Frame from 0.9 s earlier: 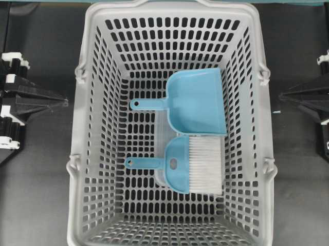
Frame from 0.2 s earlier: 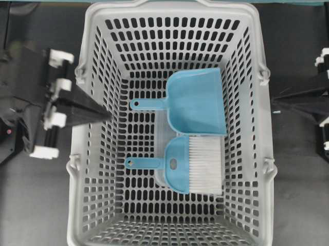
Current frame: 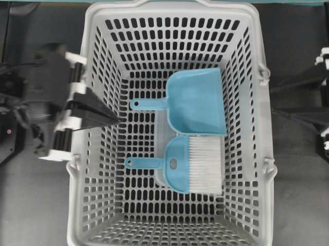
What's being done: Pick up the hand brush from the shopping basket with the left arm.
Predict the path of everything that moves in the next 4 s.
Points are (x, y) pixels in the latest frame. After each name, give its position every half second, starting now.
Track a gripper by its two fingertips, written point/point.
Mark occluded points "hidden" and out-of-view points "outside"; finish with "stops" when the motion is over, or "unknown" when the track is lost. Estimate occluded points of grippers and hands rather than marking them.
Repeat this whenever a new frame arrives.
blue hand brush with white bristles: (183, 165) (183, 165) (183, 165) (183, 165) (183, 165) (184, 166) (184, 167) (177, 171) (194, 161)
robot's left gripper: (121, 120)/(120, 125) (145, 116)/(140, 158) (150, 137)/(148, 174) (150, 148)/(148, 184) (149, 150)/(148, 184) (148, 162)/(148, 175) (150, 162)/(149, 176) (153, 158)/(152, 174) (171, 142)/(168, 162)
robot's right gripper: (283, 121)/(281, 90) (282, 120)/(281, 78) (283, 119)/(282, 78) (281, 121)/(281, 81) (281, 122)/(280, 82) (281, 122)/(280, 82) (281, 123)/(280, 83) (282, 123)/(281, 85) (285, 123)/(284, 85)

